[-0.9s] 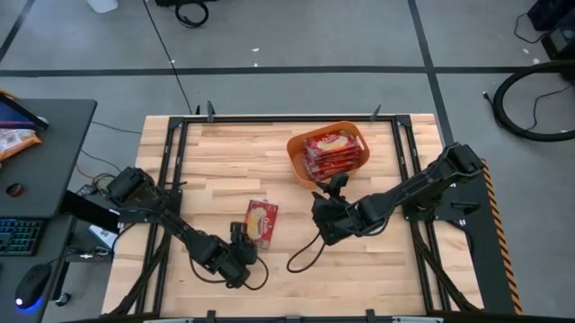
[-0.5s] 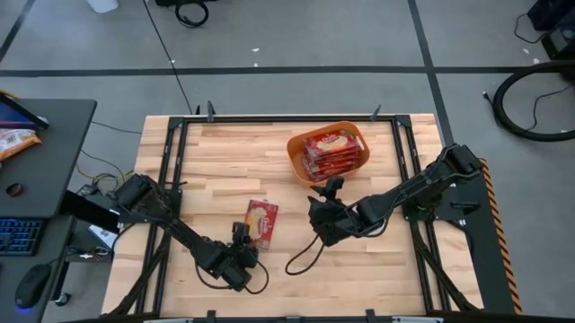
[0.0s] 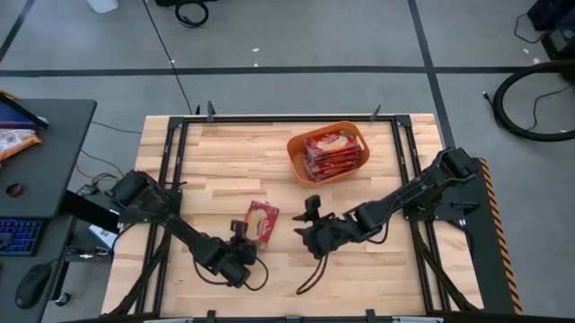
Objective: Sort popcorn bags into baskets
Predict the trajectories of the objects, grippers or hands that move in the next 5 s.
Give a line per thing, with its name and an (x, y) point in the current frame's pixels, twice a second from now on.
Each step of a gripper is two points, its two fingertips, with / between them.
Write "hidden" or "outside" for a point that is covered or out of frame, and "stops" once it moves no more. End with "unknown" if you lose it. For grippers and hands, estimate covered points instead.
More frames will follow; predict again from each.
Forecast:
red popcorn bag: (261, 225) (270, 229) (276, 238) (282, 225) (304, 190) (323, 154) (328, 146) stops
robot's left gripper: (249, 246)/(249, 246) (260, 246)/(260, 246) (268, 243)/(268, 243) (269, 236)/(270, 241) (262, 222)/(264, 235) (262, 217)/(265, 229) (257, 205)/(260, 217) (242, 197)/(245, 208) (226, 183)/(229, 194) (216, 172)/(218, 177) (216, 173)/(216, 173)
robot's right gripper: (294, 228)/(292, 218) (287, 240)/(285, 230) (283, 239)/(281, 231) (288, 230)/(288, 228) (309, 196)/(310, 194) (329, 156)/(329, 154) (328, 144)/(328, 138) (332, 167)/(335, 157) (339, 177)/(342, 167) (348, 179)/(349, 170) (352, 172)/(353, 167)

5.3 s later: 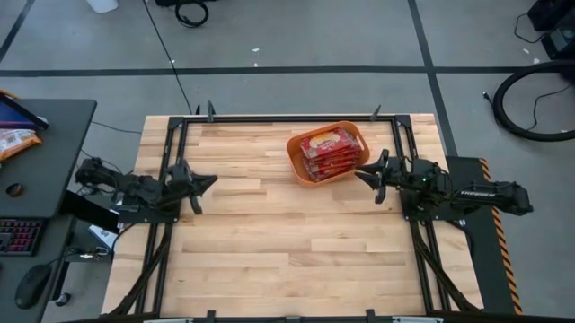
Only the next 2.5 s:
robot's right gripper: (354, 173)/(354, 168) (358, 156)/(361, 152) stops

